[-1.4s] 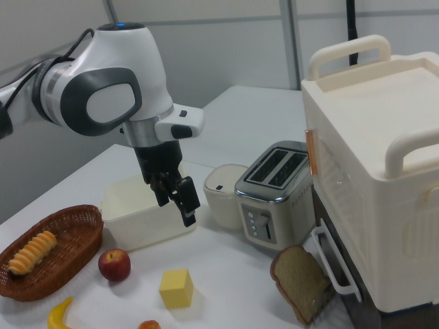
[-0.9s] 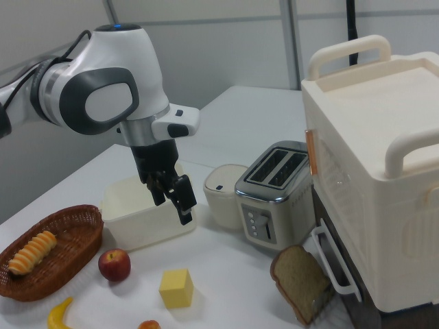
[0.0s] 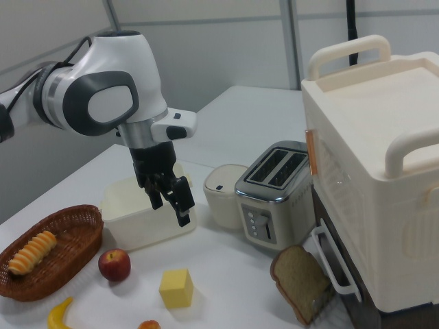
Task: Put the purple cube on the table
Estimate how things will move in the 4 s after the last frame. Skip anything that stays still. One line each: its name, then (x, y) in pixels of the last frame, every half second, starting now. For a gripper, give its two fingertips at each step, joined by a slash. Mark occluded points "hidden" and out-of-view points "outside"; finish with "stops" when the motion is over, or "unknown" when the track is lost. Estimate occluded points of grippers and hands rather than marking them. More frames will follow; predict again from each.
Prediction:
gripper: (185, 223)/(161, 208) (223, 271)/(184, 256) outside outside outside outside (222, 293)/(199, 288) (219, 292)/(192, 285) (191, 255)/(165, 242)

